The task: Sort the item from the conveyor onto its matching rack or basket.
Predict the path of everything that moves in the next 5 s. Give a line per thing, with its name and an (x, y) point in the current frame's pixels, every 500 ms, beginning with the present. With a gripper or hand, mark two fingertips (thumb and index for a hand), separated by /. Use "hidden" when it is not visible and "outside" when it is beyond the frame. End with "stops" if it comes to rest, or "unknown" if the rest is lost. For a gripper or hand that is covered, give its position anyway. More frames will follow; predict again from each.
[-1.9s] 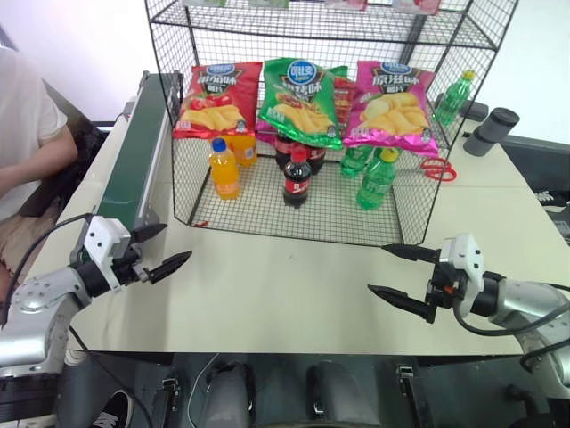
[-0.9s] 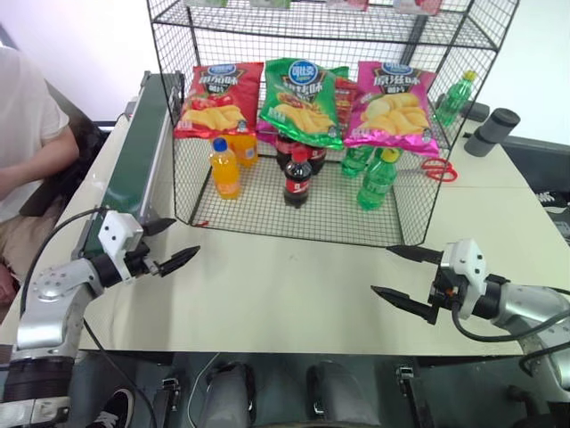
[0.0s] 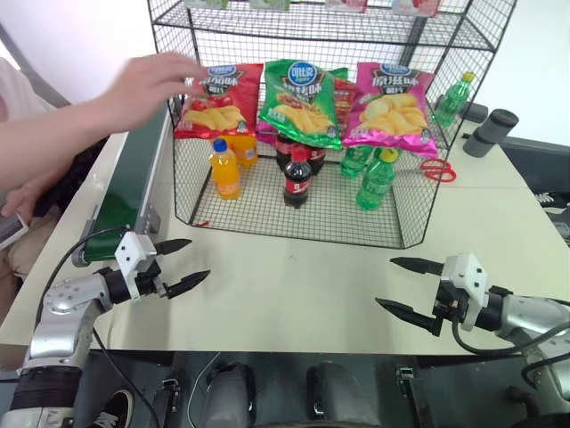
green chip bag: (301, 103) (306, 105) (118, 129) (103, 89) (151, 95) (159, 98) (154, 108) (146, 125) (137, 143) (131, 163) (124, 186)
left gripper: (192, 241)/(211, 271) (192, 234)/(212, 264) (194, 231)/(213, 261) (199, 227)/(218, 259) (199, 221)/(219, 252) (197, 212)/(218, 236) (193, 215)/(215, 238) (163, 215)/(189, 244) (128, 213)/(158, 249) (108, 229)/(137, 264) (89, 241)/(115, 275)
right gripper: (389, 260)/(375, 299) (389, 257)/(374, 296) (384, 260)/(370, 301) (374, 266)/(361, 307) (373, 254)/(359, 294) (373, 255)/(360, 294) (370, 252)/(356, 292) (342, 243)/(332, 284) (309, 234)/(302, 275) (296, 233)/(291, 275) (288, 237)/(284, 279)
hand on the right: (201, 92)/(208, 72) (281, 79)/(293, 70) (115, 79)/(139, 59) (84, 42)/(97, 41) (156, 89)/(165, 84) (152, 100)/(157, 88) outside outside outside outside outside
hand on the left: (4, 213)/(25, 223) (6, 212)/(27, 224) (3, 214)/(8, 235) (1, 217)/(3, 236) (1, 217)/(3, 237) (1, 218)/(3, 239) (6, 197)/(15, 219) (5, 191)/(14, 213) (2, 190)/(8, 212) outside outside

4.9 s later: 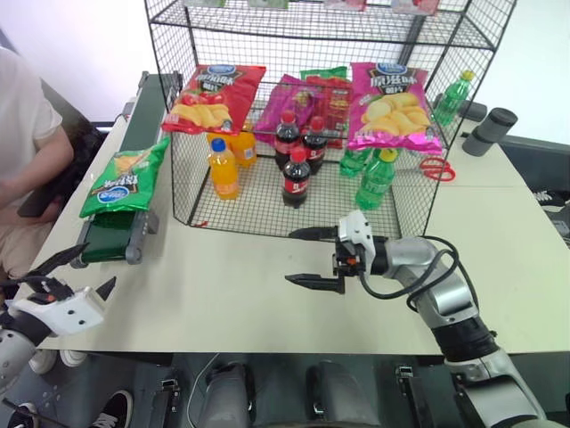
green chip bag: (126, 181) (117, 207) (111, 230) (116, 229) (129, 205) (208, 218) (253, 216) (274, 243) (297, 218) (317, 170) (318, 121)
left gripper: (90, 243)/(116, 276) (85, 234)/(114, 270) (88, 227)/(113, 262) (117, 241)/(116, 249) (126, 213)/(125, 221) (189, 218)/(183, 223) (227, 210)/(220, 216) (242, 230)/(234, 232) (217, 234)/(216, 226) (206, 225)/(204, 215) (208, 211)/(221, 220)
right gripper: (289, 235)/(284, 277) (285, 242)/(282, 284) (282, 246)/(280, 289) (287, 242)/(283, 284) (293, 237)/(288, 279) (322, 233)/(327, 261) (338, 231)/(335, 255) (315, 255)/(312, 264) (325, 237)/(322, 243) (337, 193)/(334, 197) (339, 139)/(336, 147)

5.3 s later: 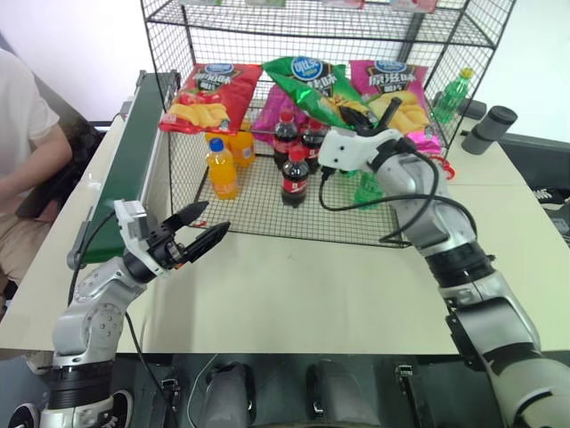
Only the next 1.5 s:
green chip bag: (319, 92) (312, 92) (296, 93) (292, 95)
left gripper: (208, 202)/(231, 223) (211, 207)/(234, 228) (215, 213)/(238, 236) (216, 217)/(240, 239)
right gripper: (340, 107)/(337, 117) (336, 91)/(322, 114) (318, 75)/(293, 118) (297, 78)/(276, 121)

